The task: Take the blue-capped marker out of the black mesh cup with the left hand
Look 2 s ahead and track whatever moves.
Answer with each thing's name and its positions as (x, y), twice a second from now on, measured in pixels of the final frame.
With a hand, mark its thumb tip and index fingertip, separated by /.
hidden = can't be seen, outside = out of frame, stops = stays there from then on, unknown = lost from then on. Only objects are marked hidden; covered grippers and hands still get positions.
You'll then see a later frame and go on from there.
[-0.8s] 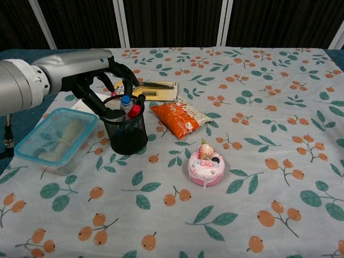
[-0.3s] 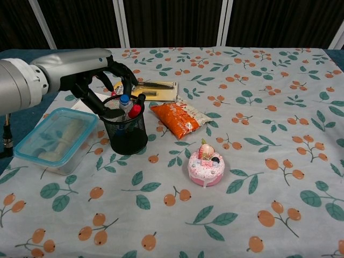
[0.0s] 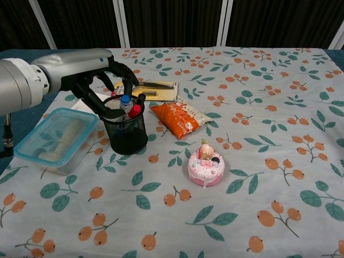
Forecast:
blue-capped marker: (123, 116) (124, 116) (108, 67) (86, 38) (43, 80)
black-capped marker: (134, 116) (134, 116) (133, 119) (132, 123) (132, 123)
left robot hand: (124, 113)/(127, 99) (125, 112)/(128, 99) (109, 61)/(111, 47) (85, 32)/(87, 16) (44, 76)/(46, 64)

